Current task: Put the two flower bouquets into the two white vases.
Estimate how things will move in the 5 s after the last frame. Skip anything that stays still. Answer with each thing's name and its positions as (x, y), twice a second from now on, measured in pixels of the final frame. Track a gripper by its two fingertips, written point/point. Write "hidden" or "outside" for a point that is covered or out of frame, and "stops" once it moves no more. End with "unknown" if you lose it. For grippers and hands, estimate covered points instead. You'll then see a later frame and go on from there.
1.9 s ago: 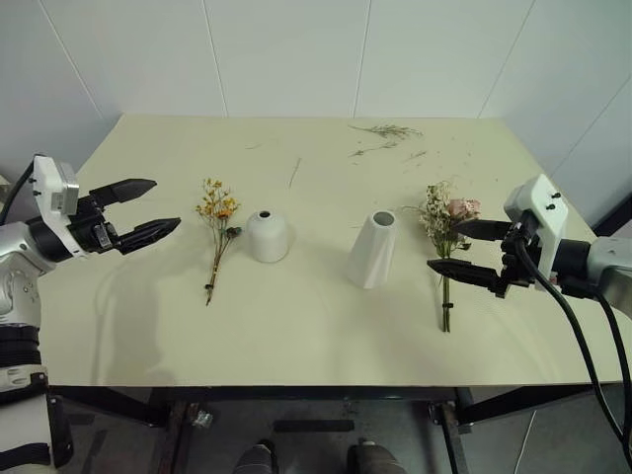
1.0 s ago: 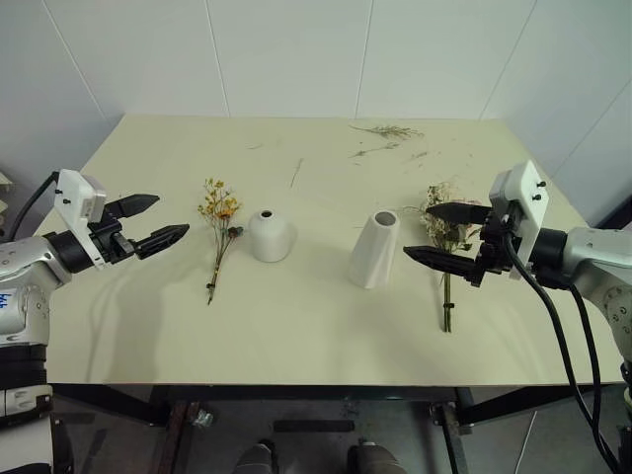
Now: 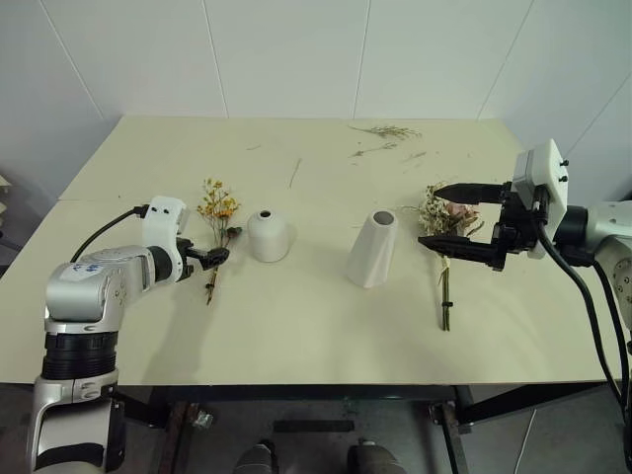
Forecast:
yellow flower bouquet: (218, 225) (218, 225) (218, 225) (216, 222) (200, 130) (213, 64) (222, 66) (250, 81) (249, 87) (246, 91) (244, 93)
left gripper: (196, 243)/(229, 252) (204, 244)/(235, 252) (215, 247)/(233, 252) (213, 246)/(222, 248) (201, 172)/(207, 175) (222, 109)/(228, 112) (236, 112)/(241, 116) (261, 130)/(267, 133) (260, 134)/(265, 137) (258, 137)/(263, 140) (257, 139)/(262, 142)
right gripper: (433, 193)/(418, 239) (436, 189)/(422, 236) (440, 189)/(425, 235) (442, 188)/(426, 233) (449, 184)/(431, 231) (451, 189)/(432, 235) (462, 187)/(440, 234) (465, 193)/(440, 239) (468, 198)/(443, 244) stops

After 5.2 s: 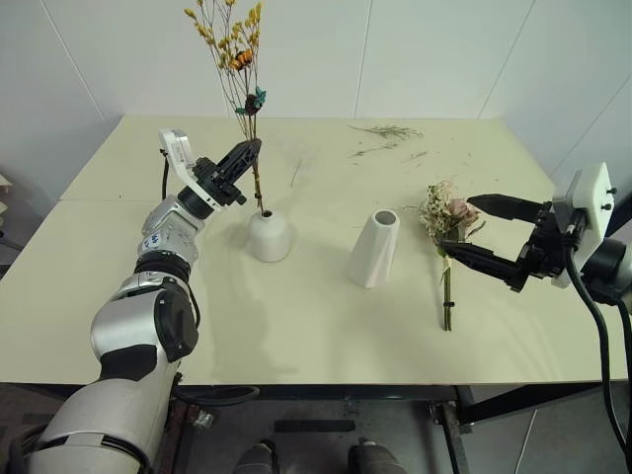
yellow flower bouquet: (244, 93) (246, 93) (250, 94) (259, 97) (269, 101) stops
left gripper: (257, 138)/(262, 141) (258, 138)/(263, 141) (261, 138)/(266, 141) (267, 143)/(272, 146) (274, 150)/(279, 153) stops
right gripper: (467, 199)/(438, 244) (465, 203)/(438, 248) (464, 205)/(438, 249) (465, 205)/(437, 248) (465, 204)/(437, 248) (464, 205)/(437, 248) (460, 206)/(433, 248) stops

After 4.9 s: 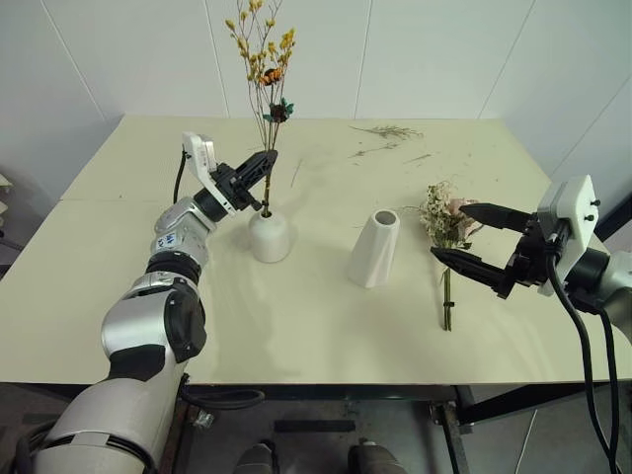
yellow flower bouquet: (269, 102) (275, 108) (277, 114) (280, 120) (290, 142) (288, 141) (287, 140) (287, 140) (284, 139) (274, 135) (287, 129)
left gripper: (273, 149)/(278, 152) (277, 154)/(282, 157) (277, 158)/(282, 161) (276, 161)/(283, 166) (275, 172)/(289, 181) (271, 177)/(291, 194) (266, 169)/(286, 193) (266, 165)/(290, 188) (270, 165)/(291, 185) (273, 169)/(286, 180) (276, 170)/(282, 174)

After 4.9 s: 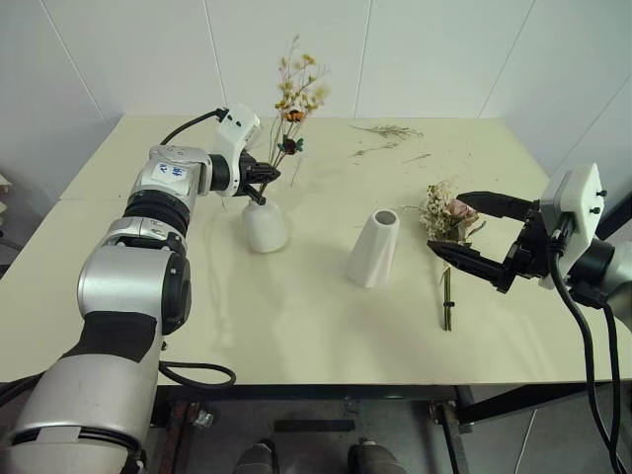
yellow flower bouquet: (287, 128) (286, 131) (275, 121) (245, 107) (217, 89) (203, 88) (192, 89) (192, 96) (200, 93) (199, 95) (207, 104)
left gripper: (275, 170)/(281, 174) (278, 171)/(283, 176) (271, 164)/(275, 169) (256, 151)/(261, 155) (240, 135)/(246, 139) (232, 133)/(237, 137) (223, 133)/(229, 137) (224, 139)/(229, 142) (232, 135)/(238, 138) (230, 136)/(236, 140) (235, 146)/(241, 148)
right gripper: (456, 196)/(428, 242) (455, 201)/(427, 247) (451, 206)/(425, 253) (446, 210)/(420, 258) (436, 209)/(414, 258) (430, 199)/(411, 249) (426, 191)/(409, 241) (426, 192)/(408, 241) (425, 195)/(406, 244) (425, 199)/(405, 249) (425, 200)/(405, 249)

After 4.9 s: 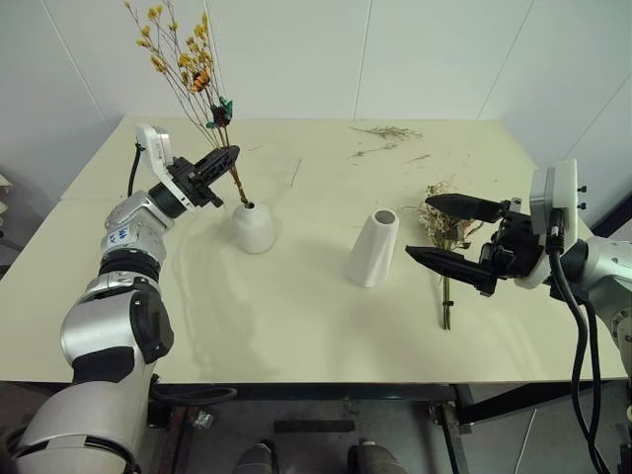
yellow flower bouquet: (205, 104) (212, 107) (218, 110) (220, 110) (223, 121) (233, 136) (263, 145) (282, 146) (280, 146) (282, 148) (268, 147)
left gripper: (234, 145)/(240, 148) (239, 147)/(244, 150) (243, 149)/(249, 152) (245, 148)/(251, 151) (247, 157)/(252, 161) (252, 171)/(258, 175) (246, 175)/(262, 187) (242, 171)/(264, 189) (264, 161)/(285, 187) (275, 180)/(280, 185) (266, 180)/(271, 185)
right gripper: (425, 199)/(405, 249) (425, 202)/(405, 251) (426, 205)/(405, 252) (426, 206)/(405, 254) (426, 207)/(405, 254) (427, 205)/(406, 251) (425, 203)/(404, 249) (422, 202)/(402, 248) (421, 203)/(401, 248) (424, 212)/(402, 257) (423, 210)/(401, 255)

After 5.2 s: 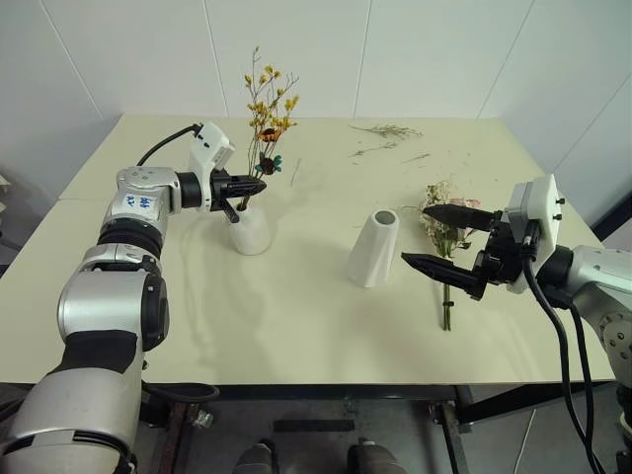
yellow flower bouquet: (263, 147) (263, 152) (259, 158) (266, 158) (264, 158) (258, 158) (260, 158) (252, 158) stops
round white vase: (249, 229) (249, 229) (249, 229) (249, 229) (249, 229) (243, 230) (245, 230) (238, 231) stops
pink and white flower bouquet: (447, 237) (447, 237) (447, 237) (447, 237) (447, 237) (440, 236) (442, 236) (440, 211) (432, 151) (407, 89) (394, 69)
left gripper: (262, 181)/(267, 185) (263, 185)/(268, 190) (260, 177)/(278, 204) (234, 170)/(253, 198) (191, 149)/(205, 187) (154, 172)/(159, 215) (176, 203)/(177, 255) (184, 202)/(186, 252) (193, 199)/(195, 248) (204, 197)/(206, 244) (210, 196)/(212, 242)
right gripper: (423, 209)/(401, 255) (424, 209)/(402, 254) (425, 205)/(403, 250) (428, 207)/(406, 252) (461, 226)/(433, 259) (468, 230)/(438, 259) (451, 245)/(426, 262) (443, 220)/(435, 228) (439, 158)/(433, 162) (406, 107)/(399, 111) (387, 99)/(379, 103)

